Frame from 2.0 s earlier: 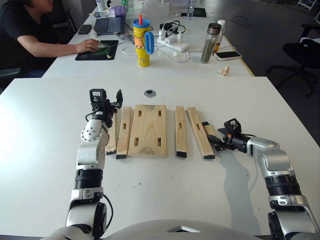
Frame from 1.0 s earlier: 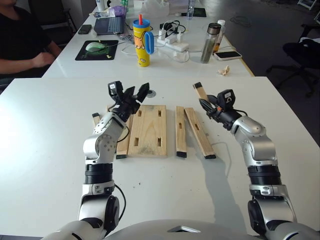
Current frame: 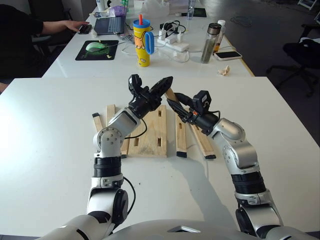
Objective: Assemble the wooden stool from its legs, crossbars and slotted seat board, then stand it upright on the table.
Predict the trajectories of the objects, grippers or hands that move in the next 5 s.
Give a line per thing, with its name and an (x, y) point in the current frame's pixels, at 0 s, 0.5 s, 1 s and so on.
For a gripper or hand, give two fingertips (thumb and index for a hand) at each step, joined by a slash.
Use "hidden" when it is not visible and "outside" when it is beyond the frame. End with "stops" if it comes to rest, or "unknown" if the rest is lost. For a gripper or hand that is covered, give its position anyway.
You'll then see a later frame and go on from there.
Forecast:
short wooden crossbar with black ends: (173, 98) (172, 100) (137, 106) (115, 114) (114, 118) (112, 117) (110, 117) (110, 118) (113, 118) (114, 114) (115, 112)
left gripper: (167, 78)/(173, 76) (164, 81)/(169, 81) (123, 90)/(128, 90) (98, 100)/(102, 99) (97, 104)/(102, 103) (95, 103)/(100, 102) (93, 103)/(98, 102) (94, 104)/(99, 103) (105, 104)/(110, 104) (110, 102)/(114, 103) (112, 99)/(117, 100)
right gripper: (166, 99)/(174, 93) (168, 102)/(175, 96) (185, 103)/(192, 98) (196, 103)/(202, 99) (194, 103)/(201, 99) (193, 105)/(200, 101) (190, 106)/(197, 103) (186, 107)/(193, 103) (184, 108)/(191, 103) stops
person's left hand: (79, 32)/(89, 23) (82, 29)/(90, 22) (84, 29)/(93, 24) (82, 29)/(93, 27) (79, 30)/(93, 28) outside outside outside outside outside outside

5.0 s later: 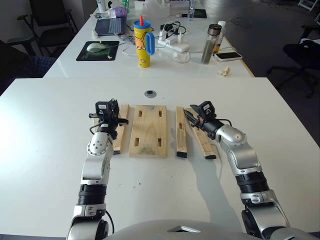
left gripper: (112, 99)/(117, 100) (102, 99)/(114, 98) (91, 46)/(101, 46) (100, 59)/(108, 59) (108, 73)/(115, 72) (99, 50)/(106, 49) (108, 72)/(115, 70) (96, 70)/(103, 70) (106, 101)/(122, 101) (107, 107)/(122, 107) (113, 101)/(117, 103)
right gripper: (183, 109)/(190, 105) (181, 110)/(187, 106) (179, 110)/(186, 106) (179, 110)/(186, 106) (178, 110)/(185, 106) (178, 110)/(185, 106) (176, 112)/(183, 107) (177, 113)/(184, 108) (178, 116)/(185, 111) stops

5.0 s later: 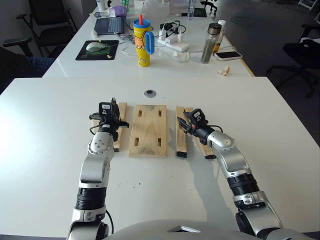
short wooden crossbar with black ends: (115, 110) (142, 68) (156, 67) (160, 76) (164, 85) (166, 94) (160, 102) (154, 111) (153, 116) (154, 117) (150, 113)
slotted wooden stool leg: (118, 127) (157, 90) (180, 91) (184, 97) (188, 103) (190, 109) (185, 110) (180, 114) (179, 115) (179, 112) (174, 107)
slotted wooden seat board: (149, 130) (149, 130) (149, 130) (149, 130) (149, 130) (149, 130) (149, 130) (149, 130) (152, 128) (155, 124) (149, 121)
left gripper: (113, 101)/(117, 103) (131, 56)/(138, 57) (142, 53)/(149, 53) (126, 47)/(133, 47) (110, 42)/(117, 40) (102, 49)/(110, 49) (129, 111)/(136, 122) (142, 139)/(147, 153) (146, 138)/(152, 152) (150, 134)/(158, 146) (148, 133)/(156, 142)
right gripper: (177, 117)/(183, 112) (188, 89)/(190, 87) (197, 80)/(208, 72) (199, 82)/(205, 78) (202, 84)/(202, 83) (202, 87)/(198, 88) (191, 94)/(190, 90) (182, 104)/(181, 95) (174, 114)/(175, 101) (174, 123)/(177, 107) (191, 131)/(200, 121)

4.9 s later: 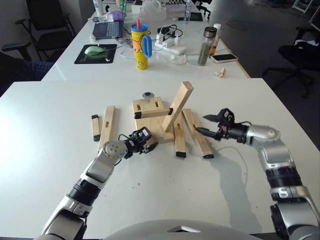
short wooden crossbar with black ends: (154, 113) (136, 113) (149, 115) (156, 115) (153, 113) stops
slotted wooden stool leg: (178, 107) (159, 106) (172, 106) (178, 106) (176, 104) stops
slotted wooden stool leg: (179, 133) (178, 132) (181, 133) (193, 113) (218, 60) (218, 40) (182, 66) (164, 89) (158, 109) (151, 129) (126, 127)
slotted wooden seat board: (152, 121) (138, 121) (147, 122) (151, 123) (149, 121) stops
left gripper: (150, 133)/(158, 142) (137, 133)/(144, 142) (148, 135)/(155, 144) (153, 134)/(160, 143) (150, 127)/(159, 139) (148, 115)/(157, 128) (147, 95)/(155, 108) (144, 91)/(150, 102) (138, 97)/(143, 106) (133, 103)/(136, 109) (110, 102)/(114, 106)
right gripper: (195, 128)/(203, 117) (177, 139)/(188, 135) (177, 142)/(187, 139) (186, 125)/(196, 123) (208, 79)/(219, 79) (214, 65)/(224, 64) (195, 101)/(202, 94) (190, 122)/(194, 111) (193, 132)/(193, 120) (196, 142)/(192, 129) (174, 146)/(177, 135)

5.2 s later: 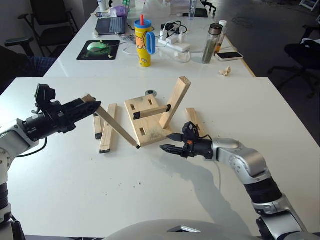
short wooden crossbar with black ends: (152, 112) (152, 112) (152, 112) (152, 112) (153, 111) (156, 110) (159, 109) (162, 109) stops
slotted wooden stool leg: (175, 103) (175, 103) (175, 103) (175, 103) (176, 102) (179, 101) (182, 101) (185, 100) stops
slotted wooden stool leg: (111, 121) (114, 104) (121, 111) (123, 112) (124, 113) (125, 112) (125, 111) (127, 111) (129, 110) (134, 109) (138, 108)
slotted wooden seat board: (149, 120) (149, 120) (149, 120) (149, 120) (150, 120) (152, 119) (155, 118) (157, 118) stops
left gripper: (95, 98)/(102, 103) (99, 80)/(106, 87) (109, 89)/(115, 98) (113, 90)/(119, 100) (115, 92)/(121, 102) (115, 93)/(120, 103) (114, 93)/(119, 105) (115, 93)/(119, 105) (120, 92)/(124, 103) (128, 90)/(132, 102) (135, 90)/(139, 101)
right gripper: (159, 146)/(166, 136) (149, 149)/(156, 137) (146, 149)/(152, 137) (137, 151)/(143, 137) (134, 146)/(140, 134) (144, 143)/(150, 132) (153, 140)/(159, 130) (158, 134)/(163, 127) (155, 129)/(160, 125) stops

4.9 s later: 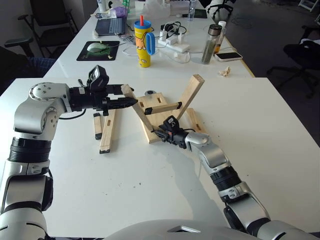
slotted wooden stool leg: (138, 108) (141, 109) (145, 109) (145, 109) (145, 108) (144, 107) (141, 106) (140, 106) (139, 106) (139, 106) (141, 108)
left gripper: (134, 89)/(138, 101) (139, 91)/(143, 102) (143, 92)/(148, 104) (143, 91)/(148, 102) (143, 90)/(148, 101) (143, 88)/(146, 100) (140, 87)/(142, 99) (129, 86)/(134, 99) (113, 83)/(121, 98) outside (141, 57)/(147, 58)
right gripper: (154, 131)/(158, 127) (154, 118)/(158, 115) (154, 105)/(158, 104) (154, 86)/(158, 84) (154, 67)/(158, 65) (163, 75)/(167, 73) (159, 119)/(162, 117) (160, 131)/(163, 129) stops
person's right hand: outside outside outside outside outside outside outside outside (9, 52)/(13, 56) (8, 51)/(13, 56) (17, 56)/(23, 59)

